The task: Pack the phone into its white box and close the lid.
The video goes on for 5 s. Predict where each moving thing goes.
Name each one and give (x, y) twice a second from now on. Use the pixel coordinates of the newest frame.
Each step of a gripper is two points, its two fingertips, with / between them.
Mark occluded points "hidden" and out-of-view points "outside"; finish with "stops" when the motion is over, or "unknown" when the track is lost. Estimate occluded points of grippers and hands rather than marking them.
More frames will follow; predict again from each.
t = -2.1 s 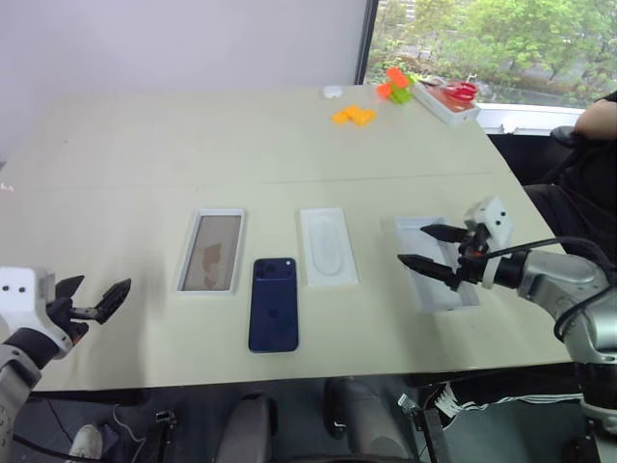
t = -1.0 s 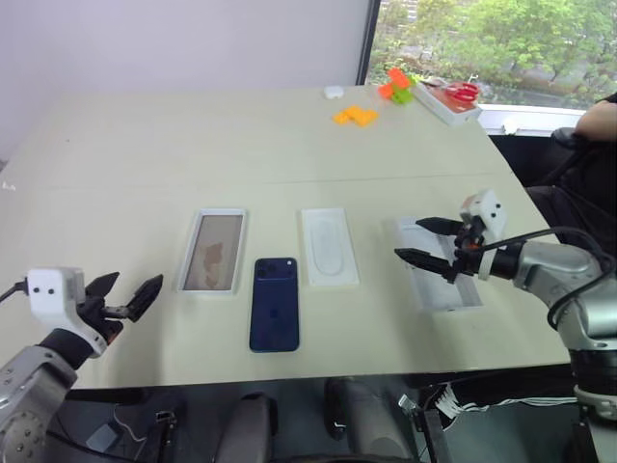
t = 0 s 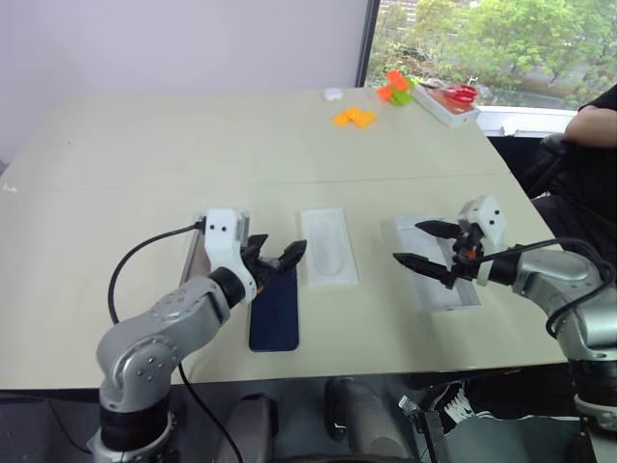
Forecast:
white molded insert tray: (329, 246) (329, 246) (329, 246) (329, 246) (334, 246) (332, 239) (296, 223) (236, 246) (223, 251) stops
left gripper: (268, 234)/(307, 240) (305, 242)/(320, 240) (312, 238)/(328, 235) (314, 237)/(330, 231) (317, 239)/(321, 236) (312, 232)/(314, 228) (270, 219)/(272, 216) (215, 238)/(216, 236) (202, 244)/(204, 242) (199, 248)/(201, 246) (198, 254)/(201, 252)
right gripper: (415, 225)/(392, 255) (406, 229)/(387, 264) (399, 231)/(380, 269) (397, 231)/(378, 269) (397, 228)/(378, 266) (397, 227)/(377, 265) (393, 228)/(373, 265) (384, 232)/(365, 269) (382, 233)/(363, 271) stops

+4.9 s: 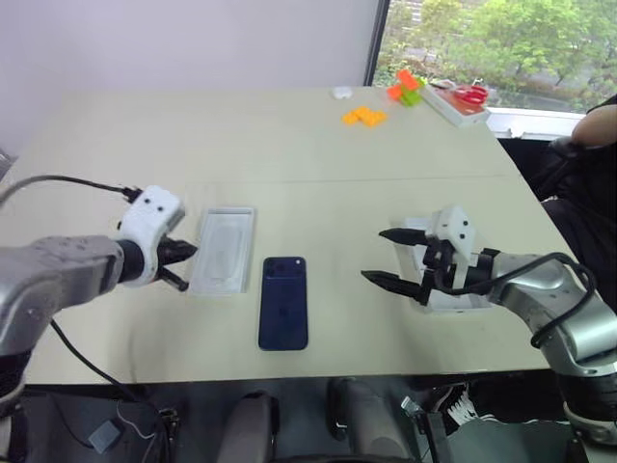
left gripper: (196, 251)/(199, 249) (208, 264)/(211, 262) (206, 253)/(209, 251) (202, 252)/(203, 250) (205, 262)/(207, 260) (208, 273)/(210, 271) (202, 286)/(204, 284) (203, 277)/(206, 275) (186, 269)/(189, 266) (164, 259)/(168, 255) (143, 248)/(147, 243)
right gripper: (378, 233)/(361, 272) (373, 231)/(357, 270) (356, 239)/(344, 285) (351, 242)/(340, 287) (349, 242)/(339, 287) (348, 241)/(337, 287) (347, 242)/(336, 287) (347, 241)/(336, 287) (343, 237)/(331, 282) (338, 232)/(325, 275) (333, 227)/(319, 269)

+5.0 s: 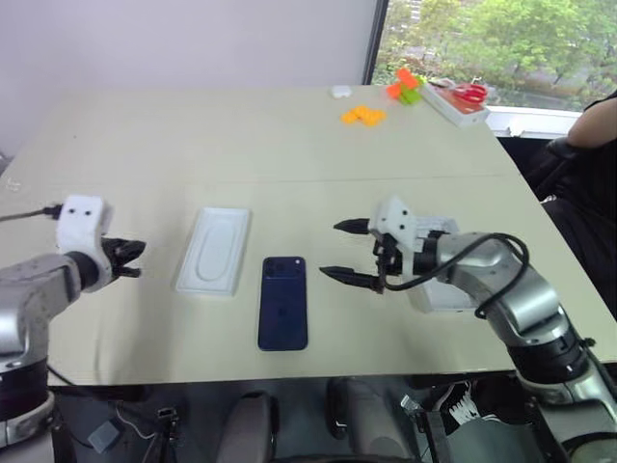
white molded insert tray: (214, 251) (216, 252) (219, 253) (220, 253) (222, 251) (245, 192) (328, 239) (337, 256) stops
white box base with brown interior: (214, 252) (216, 253) (219, 254) (220, 255) (222, 253) (245, 194) (328, 241) (337, 258) stops
left gripper: (143, 248)/(147, 243) (136, 266)/(167, 271) (149, 285)/(184, 292) (146, 299)/(179, 323) (145, 297)/(178, 324) (144, 279)/(178, 305) (207, 277)/(236, 308) (202, 274)/(231, 304) (198, 288)/(228, 305) (220, 293)/(248, 302) (232, 302)/(256, 305)
right gripper: (333, 227)/(319, 269) (289, 237)/(281, 285) (253, 250)/(250, 301) (238, 271)/(228, 313) (234, 287)/(231, 292) (255, 234)/(253, 238) (340, 277)/(339, 281) (353, 277)/(358, 311) (311, 282)/(311, 285) (306, 279)/(306, 284) (302, 283)/(302, 288)

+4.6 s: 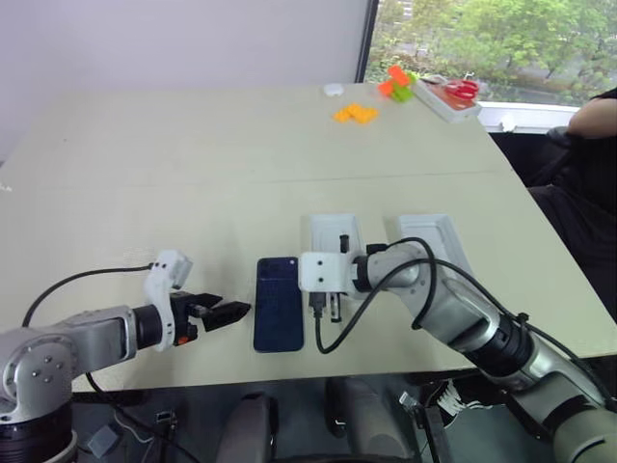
white molded insert tray: (337, 256) (340, 256) (342, 256) (343, 256) (343, 256) (343, 256) (343, 256) (343, 256) (346, 255) (354, 256) (362, 258)
white box base with brown interior: (337, 258) (340, 258) (342, 258) (343, 258) (343, 258) (343, 258) (343, 258) (343, 258) (346, 257) (354, 258) (362, 259)
dark blue phone: (279, 305) (276, 305) (273, 306) (271, 306) (272, 305) (268, 305) (261, 306) (261, 305) (251, 289) (264, 257) (318, 237)
white box lid with phone picture: (441, 261) (441, 261) (441, 261) (441, 261) (441, 261) (441, 261) (441, 261) (441, 261) (444, 262) (452, 264) (458, 266)
left gripper: (224, 298)/(252, 306) (234, 303)/(257, 305) (244, 307)/(263, 305) (252, 310)/(268, 303) (255, 306)/(271, 296) (258, 304)/(274, 293) (262, 302)/(275, 293) (253, 302)/(260, 294) (241, 286)/(244, 282) (256, 255)/(258, 251) (310, 234)/(312, 230)
right gripper: (306, 280)/(306, 285) (301, 284)/(301, 289) (297, 289)/(297, 294) (293, 291)/(293, 296) (294, 287)/(294, 292) (291, 286)/(291, 291) (283, 288)/(283, 293) (283, 288)/(283, 293) (287, 278)/(287, 283) (322, 254)/(322, 258) (379, 238)/(379, 241)

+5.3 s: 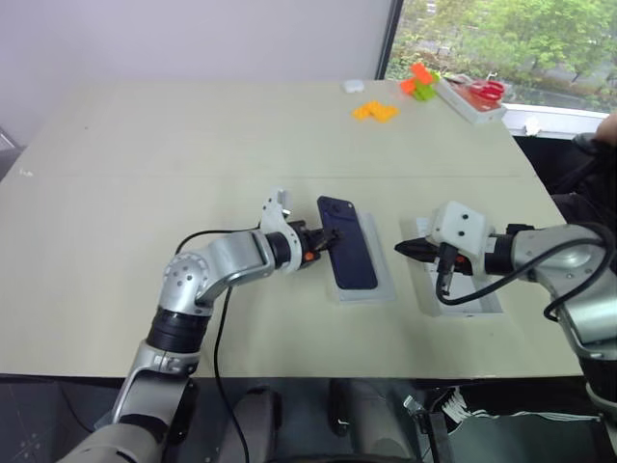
dark blue phone: (347, 243) (353, 250) (360, 251) (364, 254) (362, 256) (359, 258) (359, 258) (359, 258) (359, 258) (356, 258) (367, 263)
left gripper: (337, 238)/(340, 234) (345, 245)/(348, 241) (352, 243)/(355, 240) (356, 245)/(361, 241) (346, 241)/(358, 236) (280, 215)/(287, 210) (243, 226)/(261, 234) (265, 239)/(279, 246) (298, 251)/(303, 251) (321, 259)/(324, 257) (337, 262)/(340, 260)
right gripper: (394, 246)/(394, 249) (398, 248)/(398, 250) (397, 249)/(397, 251) (395, 252)/(395, 255) (395, 253)/(395, 256) (391, 249)/(391, 252) (381, 245)/(381, 247) (387, 247)/(387, 249) (398, 250)/(398, 253) (388, 259)/(388, 262) (396, 268)/(396, 271)

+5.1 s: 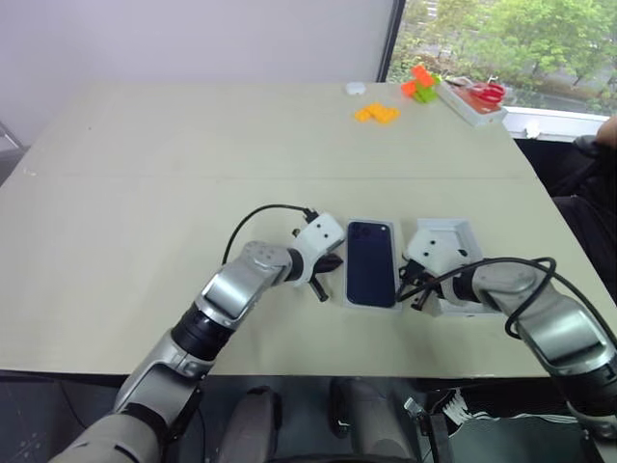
white box lid with phone picture: (458, 266) (458, 266) (454, 264) (454, 264) (432, 230) (410, 195) (303, 247) (324, 253) (345, 255) (360, 260) (374, 265)
left gripper: (340, 262)/(343, 260) (346, 269)/(349, 267) (338, 268)/(340, 266) (328, 275)/(330, 273) (312, 271)/(314, 269) (297, 266)/(299, 264) (263, 243)/(265, 241) (290, 251)/(292, 249) (330, 250)/(332, 248) (311, 255)/(313, 253) (292, 259)/(295, 258)
right gripper: (399, 270)/(399, 273) (406, 272)/(406, 275) (419, 255)/(407, 276) (432, 255)/(411, 266) (416, 230)/(404, 236) (401, 205)/(397, 206) (300, 246)/(296, 242) (320, 246)/(316, 242) (364, 236)/(371, 228) (387, 238)/(389, 235) (409, 240)/(408, 242)

